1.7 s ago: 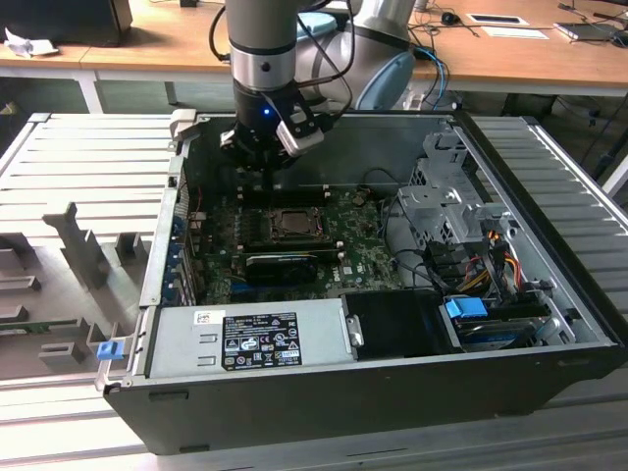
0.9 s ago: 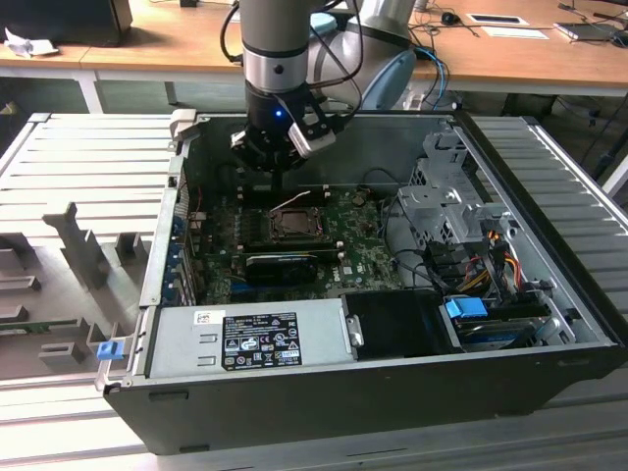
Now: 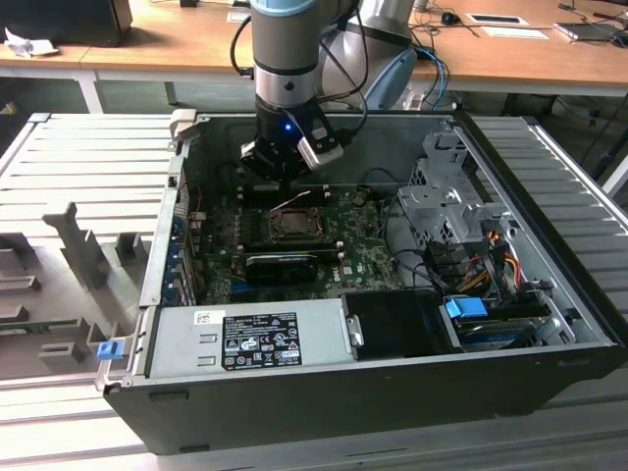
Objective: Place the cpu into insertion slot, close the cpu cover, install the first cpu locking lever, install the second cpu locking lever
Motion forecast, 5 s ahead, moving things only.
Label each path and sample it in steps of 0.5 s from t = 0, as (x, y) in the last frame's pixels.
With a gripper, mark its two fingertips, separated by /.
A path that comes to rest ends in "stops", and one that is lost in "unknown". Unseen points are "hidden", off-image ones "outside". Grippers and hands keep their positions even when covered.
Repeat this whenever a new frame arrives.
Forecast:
gripper: (291, 203)/(290, 203) (291, 204)/(291, 204) (291, 204)/(291, 204) (292, 203)/(292, 203) (295, 204)/(295, 204) (298, 205)/(297, 205) (302, 206)/(302, 206) (306, 207)/(306, 207) (309, 209)/(309, 209) stops

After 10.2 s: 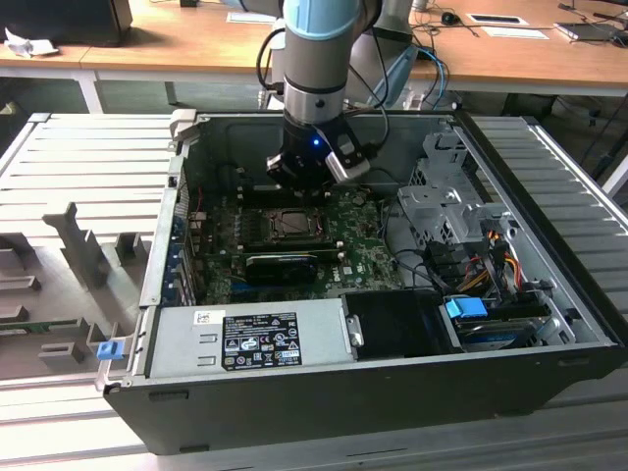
gripper: (312, 213)/(312, 213) (314, 211)/(313, 211) (314, 217)/(314, 217) (315, 213)/(315, 214) (315, 214)/(315, 214) (316, 220)/(316, 220) (316, 224)/(316, 224) (317, 230)/(317, 230) (318, 236)/(318, 236) (312, 239)/(312, 239) (304, 239)/(304, 239)

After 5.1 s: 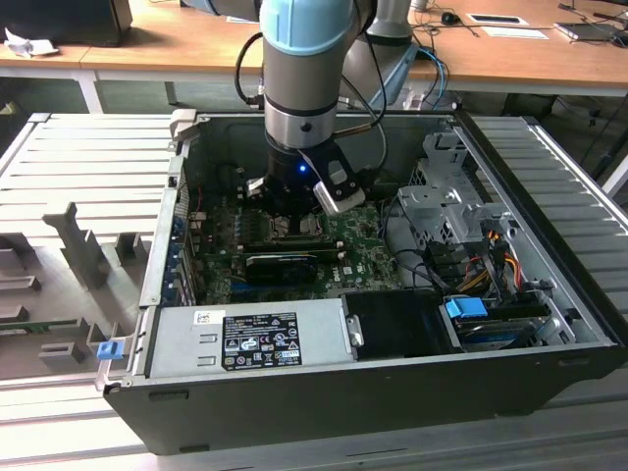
gripper: (302, 239)/(302, 239) (298, 245)/(298, 245) (298, 245)/(297, 245) (295, 247)/(295, 247) (292, 247)/(291, 247) (284, 246)/(284, 246) (282, 246)/(282, 246) (280, 246)/(280, 246) stops

